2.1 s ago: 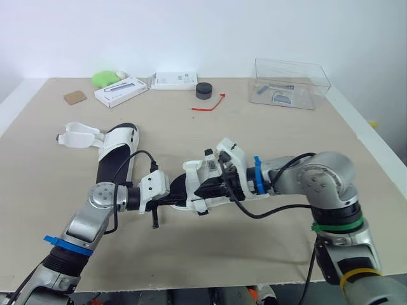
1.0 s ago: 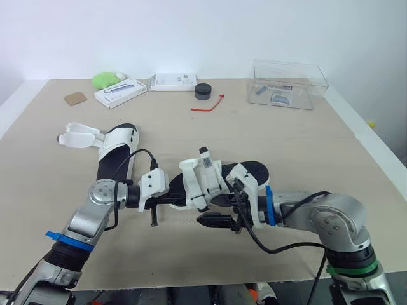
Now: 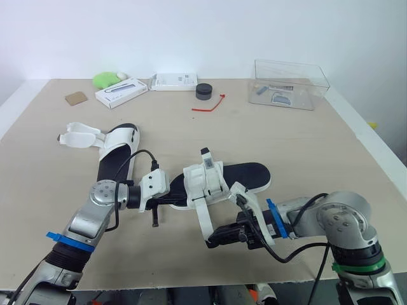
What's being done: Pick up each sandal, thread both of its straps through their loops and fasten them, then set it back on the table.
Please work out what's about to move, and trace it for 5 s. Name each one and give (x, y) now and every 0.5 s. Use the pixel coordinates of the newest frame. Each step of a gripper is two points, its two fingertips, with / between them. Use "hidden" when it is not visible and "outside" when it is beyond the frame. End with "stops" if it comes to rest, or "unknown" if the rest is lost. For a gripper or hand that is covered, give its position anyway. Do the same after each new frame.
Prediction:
right gripper: (208, 240)/(211, 236) (209, 243)/(211, 240) (225, 226)/(224, 190) (212, 223)/(212, 201) (199, 220)/(201, 212) (192, 212)/(195, 209) (184, 176)/(188, 174) (190, 170)/(194, 165) (188, 156)/(194, 146) (185, 147)/(189, 140) (194, 151)/(198, 143)

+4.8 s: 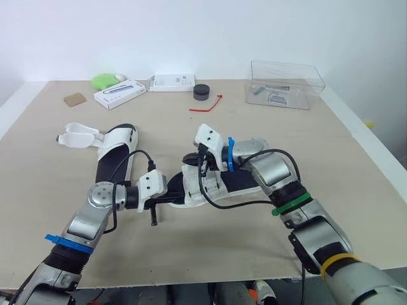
white and black sandal: (216, 182) (216, 182) (212, 182) (214, 181) (216, 179) (230, 177) (246, 170) (259, 162) (258, 160) (254, 159) (254, 159)
left gripper: (183, 197)/(181, 201) (184, 198)/(182, 202) (181, 200)/(179, 205) (181, 195)/(179, 200) (181, 191)/(179, 196) (179, 177)/(181, 189) (183, 170)/(187, 191) (189, 170)/(194, 201) (189, 171)/(196, 203) (182, 168)/(192, 198) (142, 152)/(167, 165)
right gripper: (182, 161)/(184, 158) (212, 135)/(219, 120) (216, 170)/(219, 158) (218, 166)/(220, 160) (219, 161)/(221, 162) (237, 160)/(240, 160) (254, 156)/(257, 153) (263, 148)/(266, 146) (259, 165)/(268, 152) (244, 182)/(255, 158) (198, 182)/(200, 152)

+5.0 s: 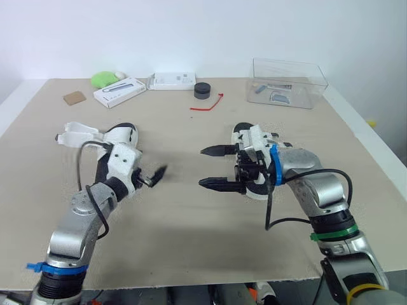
white and black sandal: (111, 157) (111, 157) (111, 157) (118, 156) (134, 162) (145, 180) (156, 198) (158, 201) (157, 200) (155, 203) (155, 205)
left gripper: (142, 152)/(167, 165) (125, 148)/(154, 158) (120, 145)/(144, 150) (137, 147)/(147, 150) (152, 163)/(155, 167) (156, 190)/(159, 195) (159, 218)/(162, 223) (156, 220)/(161, 235) (151, 216)/(158, 244) (146, 220)/(159, 251) (141, 205)/(149, 230)
right gripper: (198, 182)/(200, 152) (195, 180)/(196, 151) (192, 178)/(194, 149) (192, 177)/(195, 147) (195, 177)/(197, 148) (197, 179)/(200, 150) (199, 181)/(202, 152) (198, 187)/(201, 169) (196, 195)/(199, 190) (192, 204)/(195, 201) (191, 205)/(194, 202)

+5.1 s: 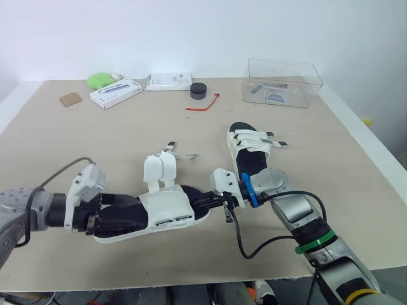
left gripper: (140, 201)/(146, 224) (149, 180)/(154, 193) (157, 158)/(161, 163) (163, 140)/(166, 137) (156, 136)/(159, 133) (179, 171)/(179, 175) (172, 207)/(174, 210) (161, 201)/(160, 213) (151, 194)/(146, 216) (155, 190)/(147, 221) (151, 188)/(145, 225)

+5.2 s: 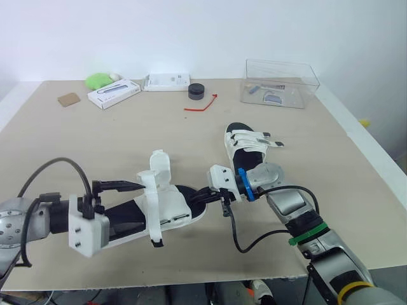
white and black sandal: (149, 210) (149, 208) (149, 204) (151, 198) stops
left gripper: (146, 187)/(142, 226) (141, 192)/(149, 225) (151, 220)/(166, 242) (156, 224)/(169, 245) (150, 219)/(161, 236) (162, 227)/(167, 231) (159, 208)/(162, 210) (156, 186)/(159, 187) (161, 194)/(164, 196) stops

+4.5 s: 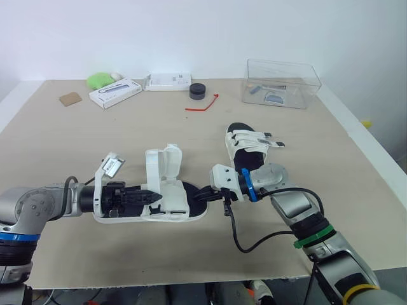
left gripper: (160, 194)/(163, 196) (160, 194)/(164, 196) (161, 197)/(165, 199) (162, 207)/(166, 208) (163, 204)/(166, 206) (164, 193)/(167, 195) (165, 187)/(169, 189) (158, 203)/(163, 208) (129, 190)/(141, 207) (140, 208)/(154, 225) (147, 227)/(160, 244)

